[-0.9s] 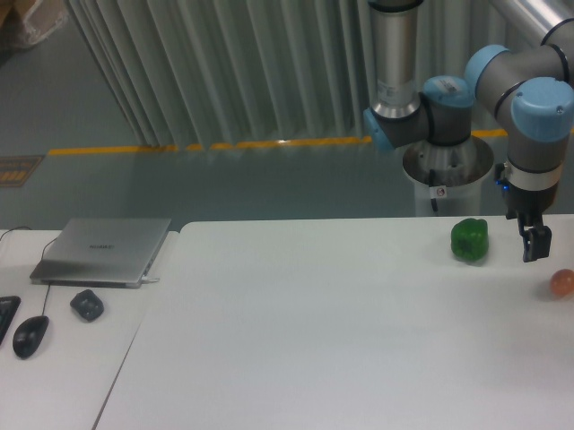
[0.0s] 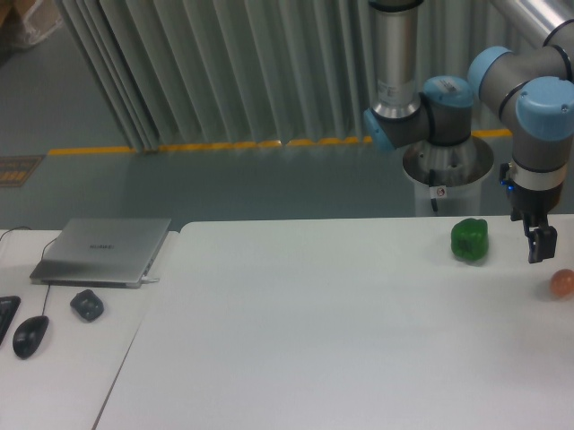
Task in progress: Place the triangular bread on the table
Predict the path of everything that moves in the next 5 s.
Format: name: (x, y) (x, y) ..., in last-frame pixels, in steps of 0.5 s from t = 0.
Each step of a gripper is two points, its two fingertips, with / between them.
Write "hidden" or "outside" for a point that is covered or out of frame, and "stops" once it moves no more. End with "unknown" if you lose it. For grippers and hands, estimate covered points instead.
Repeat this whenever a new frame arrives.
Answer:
gripper: (537, 259)/(519, 221) (543, 256)/(524, 218) outside outside outside outside outside outside outside outside outside

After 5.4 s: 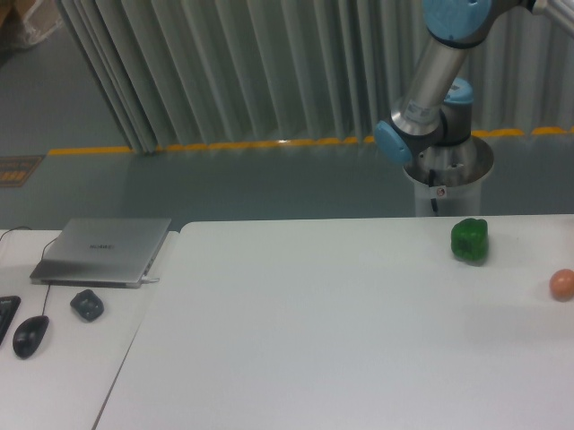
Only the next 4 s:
triangular bread: hidden hidden hidden hidden hidden (542, 284) (480, 308) (453, 330) (445, 342)
gripper: outside outside outside outside outside (556, 270)/(548, 264) (473, 301)/(465, 295) (460, 322)/(452, 316) (469, 335)/(442, 314)

